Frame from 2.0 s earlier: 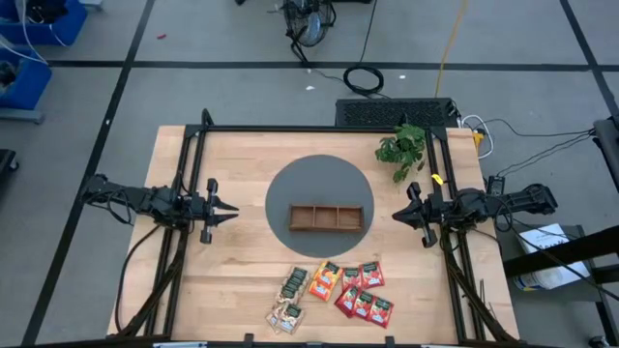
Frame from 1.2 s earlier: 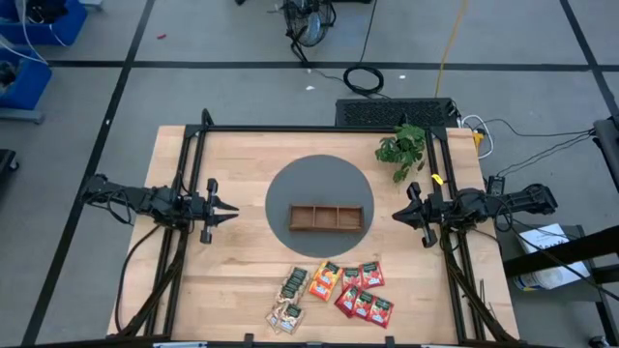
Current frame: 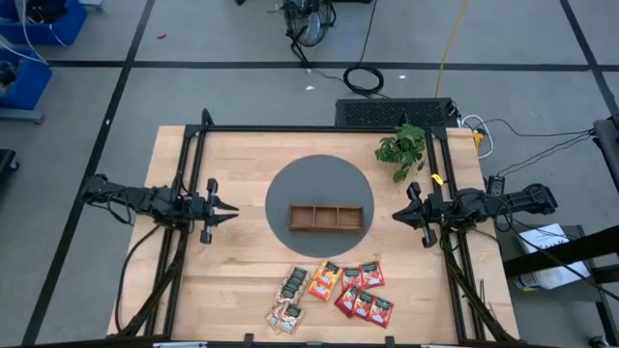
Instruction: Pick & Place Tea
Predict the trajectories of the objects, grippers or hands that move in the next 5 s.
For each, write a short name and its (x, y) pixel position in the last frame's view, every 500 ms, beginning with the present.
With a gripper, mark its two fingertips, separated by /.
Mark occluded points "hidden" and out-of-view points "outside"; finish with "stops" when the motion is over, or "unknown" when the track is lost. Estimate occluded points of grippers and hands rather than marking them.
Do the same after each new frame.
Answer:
robot's left gripper: (241, 211)/(240, 216) (241, 211)/(240, 216) (241, 211)/(240, 216) (238, 207)/(238, 212) (243, 214)/(243, 216) (289, 259)/(289, 260) (337, 310)/(337, 310) (359, 322)/(359, 322) (360, 319)/(360, 319) (360, 319)/(360, 319) (359, 314)/(359, 314)
robot's right gripper: (391, 218)/(391, 218) (391, 218)/(391, 218) (390, 214)/(390, 214) (391, 213)/(391, 213) (389, 214)/(389, 214) (389, 229)/(389, 229) (391, 263)/(391, 263) (376, 292)/(376, 292) (370, 299)/(368, 295) stops

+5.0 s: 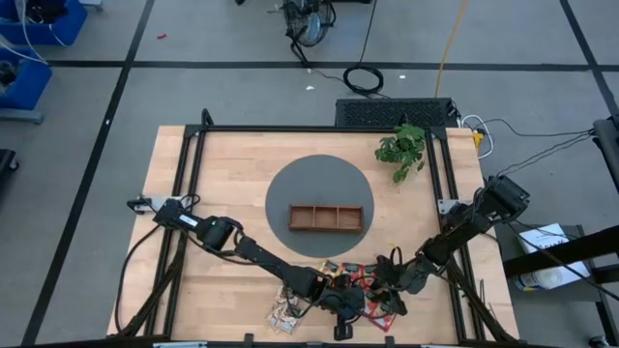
red tea packet: (366, 304) (367, 302) (363, 293) (360, 287) (349, 287) (348, 286) (348, 287) (346, 286) (339, 286) (333, 285) (332, 281)
robot's left gripper: (359, 314)/(359, 314) (360, 313)/(360, 314) (344, 312)/(343, 314) (337, 299)/(336, 301) (345, 279)/(345, 290) (344, 280)/(344, 294) (343, 281)/(343, 282) (336, 286)/(336, 286) (336, 290)/(336, 291) (335, 282)/(334, 294) (299, 270)/(299, 280)
robot's right gripper: (370, 303)/(368, 294) (368, 297)/(368, 297) (369, 294)/(369, 294) (369, 289)/(369, 289) (365, 294)/(365, 294) (357, 288)/(357, 288) (359, 287)/(359, 287) (363, 287)/(363, 287) (365, 280)/(365, 280) (369, 275)/(369, 274) (370, 275)/(370, 275)

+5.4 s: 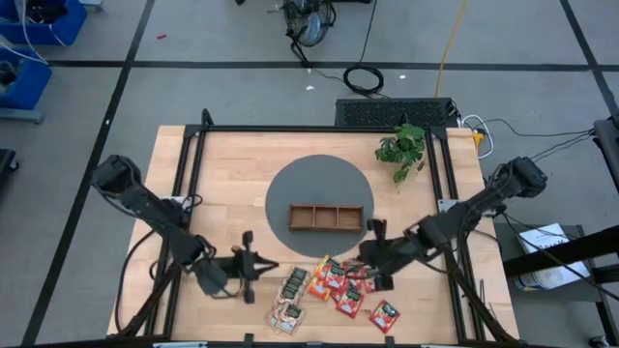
red tea packet: (357, 266) hidden hidden (346, 219) (347, 215) stops
red tea packet: (335, 277) (335, 277) (335, 277) (335, 277) (335, 277) (335, 277) (335, 277) (335, 277) (335, 277) (338, 275) (348, 274)
robot's left gripper: (281, 265)/(281, 266) (280, 256)/(280, 259) (281, 253)/(282, 256) (285, 245)/(285, 245) (285, 243)/(286, 246) (286, 244)/(286, 244) (286, 243)/(286, 246) (284, 244)/(284, 244) (307, 268)/(307, 268) (314, 271)/(314, 272) (316, 273)/(315, 274)
robot's right gripper: (357, 258)/(357, 258) (349, 211)/(349, 211) (345, 209)/(345, 209) (350, 210)/(350, 210) (349, 207)/(349, 207) (348, 202)/(348, 196) (348, 194)/(350, 183) (347, 240)/(346, 236) (339, 276)/(339, 276) (339, 275)/(339, 275) (357, 276)/(357, 276)

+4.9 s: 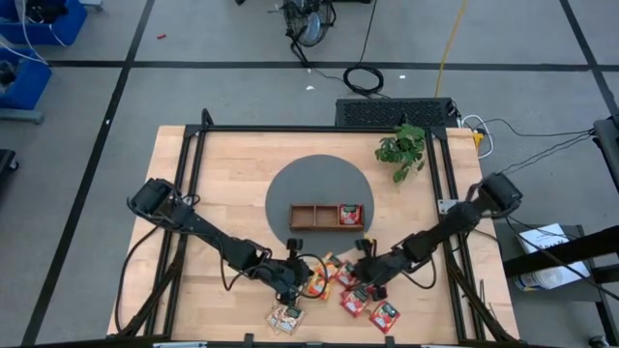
orange tea packet: (328, 267) (329, 266) (329, 265) (329, 265) (329, 264) (329, 264) (330, 264) (332, 263) (336, 259) (339, 252) hidden
robot's left gripper: (315, 273)/(315, 273) (320, 278)/(320, 278) (325, 275)/(325, 275) (323, 272)/(323, 272) (322, 271)/(322, 271) (324, 270)/(324, 271) (325, 271)/(325, 271) (326, 271)/(325, 275) (315, 270)/(314, 277) (296, 265)/(296, 271) (294, 270)/(293, 276)
robot's right gripper: (353, 275)/(353, 275) (351, 265)/(351, 265) (343, 262)/(343, 260) (342, 262)/(343, 255) (340, 264)/(340, 257) (339, 265)/(340, 260) (339, 265)/(339, 263) (338, 265)/(338, 265) (345, 258)/(345, 258) (340, 237)/(340, 237) (330, 205)/(330, 205)

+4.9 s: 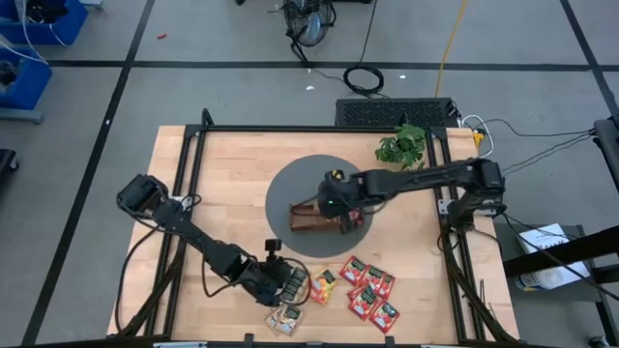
robot's left gripper: (294, 268)/(294, 275) (294, 270)/(293, 276) (294, 270)/(293, 276) (294, 269)/(294, 275) (293, 269)/(293, 275) (291, 252)/(292, 258) (299, 239)/(300, 245) (299, 226)/(301, 231) (302, 229)/(303, 235) (283, 243)/(285, 249) (282, 295)/(282, 302)
robot's right gripper: (329, 205)/(329, 205) (330, 203)/(330, 203) (327, 204)/(327, 204) (328, 207)/(327, 205) (327, 200)/(326, 193) (334, 210)/(333, 205) (357, 191)/(357, 190) (358, 199)/(358, 199) (360, 199)/(360, 199) (374, 199)/(374, 199) (360, 255)/(360, 255)

